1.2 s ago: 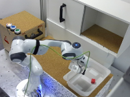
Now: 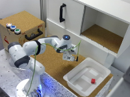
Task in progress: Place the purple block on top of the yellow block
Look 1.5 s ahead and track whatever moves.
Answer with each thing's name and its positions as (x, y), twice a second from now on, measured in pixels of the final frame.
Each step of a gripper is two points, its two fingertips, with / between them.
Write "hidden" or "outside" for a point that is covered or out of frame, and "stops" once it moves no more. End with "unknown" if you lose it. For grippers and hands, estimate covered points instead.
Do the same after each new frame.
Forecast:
gripper: (69, 54)/(67, 54) (65, 53)/(62, 53) (63, 52)/(61, 52) (66, 51)/(64, 50)

